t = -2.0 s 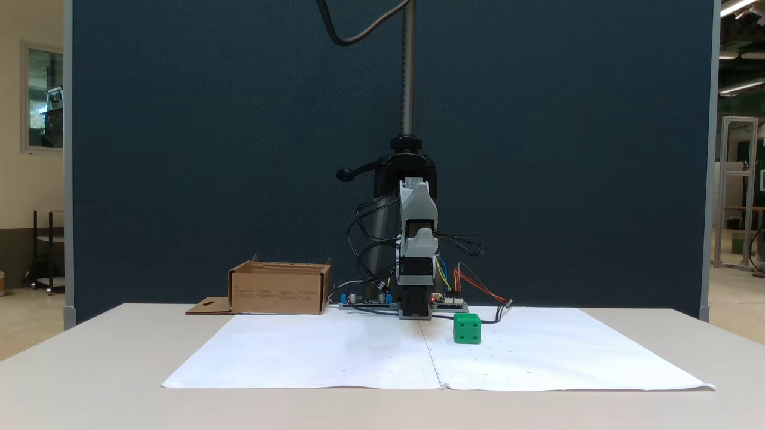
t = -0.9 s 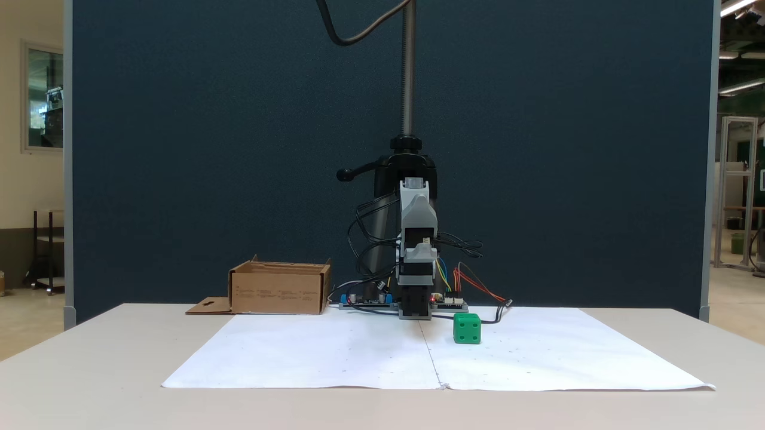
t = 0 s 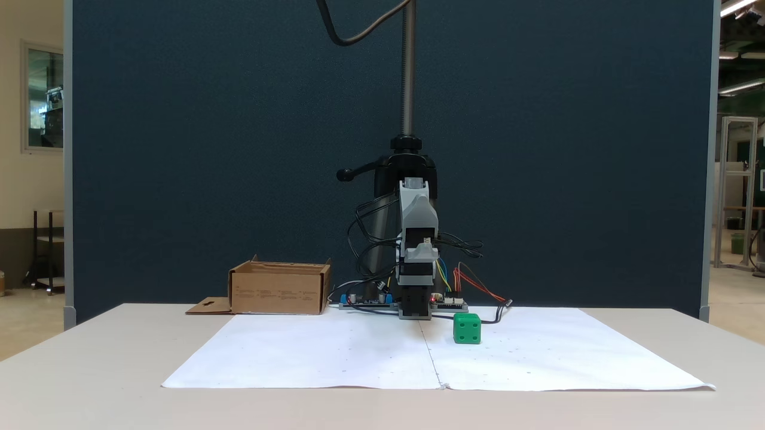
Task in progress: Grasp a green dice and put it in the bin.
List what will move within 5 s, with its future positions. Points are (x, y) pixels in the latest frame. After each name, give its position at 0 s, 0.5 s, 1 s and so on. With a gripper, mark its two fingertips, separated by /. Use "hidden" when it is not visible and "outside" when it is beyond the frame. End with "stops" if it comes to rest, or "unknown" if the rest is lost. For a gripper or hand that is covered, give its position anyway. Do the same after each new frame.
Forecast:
grey robot gripper: (422, 199)/(427, 240) (414, 232)/(415, 287) (415, 234)/(418, 276) (417, 237)/(421, 266) (422, 240)/(427, 258) (448, 245)/(448, 260) (458, 254)/(454, 265) (456, 263)/(453, 270) (455, 279)/(451, 279) (457, 285)/(454, 283) (460, 295)/(457, 291)

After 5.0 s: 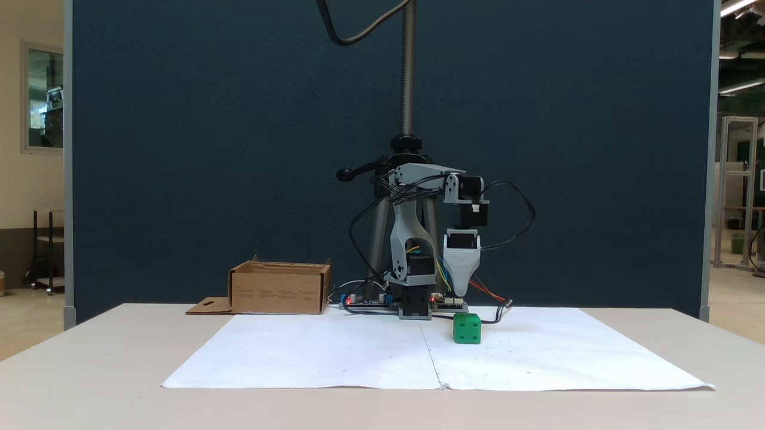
green dice: (467, 328) (467, 328) (467, 328) (467, 328) (467, 328) (467, 328) (465, 319) (442, 276) (367, 250) (293, 239) (279, 235)
grey robot gripper: (460, 295)/(457, 291) (461, 307)/(458, 301) (465, 322)/(460, 314) (468, 342)/(463, 331) (467, 346)/(463, 334) (463, 346)/(462, 334) (462, 333)/(460, 324) (432, 290)/(438, 284) (351, 260)/(374, 260) (281, 244)/(305, 249) (259, 241)/(291, 250)

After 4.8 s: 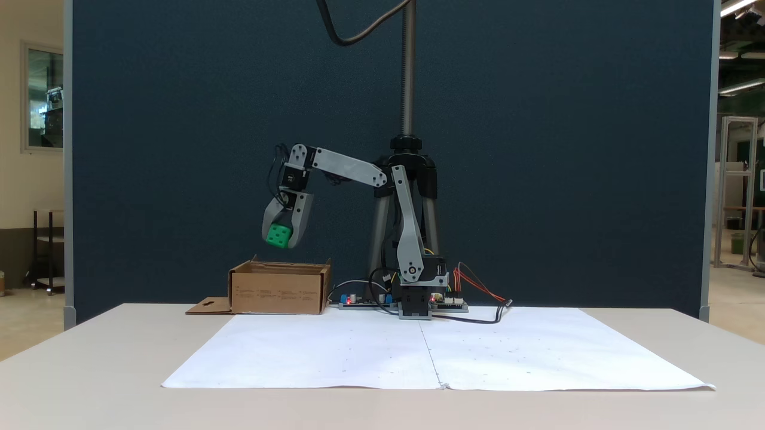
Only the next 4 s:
grey robot gripper: (265, 240)/(292, 247) (250, 241)/(289, 254) (293, 192)/(327, 225) (355, 199)/(377, 244) (408, 218)/(414, 267) (422, 227)/(422, 282) (421, 249)/(423, 302) (422, 211)/(426, 256) (421, 199)/(425, 240)

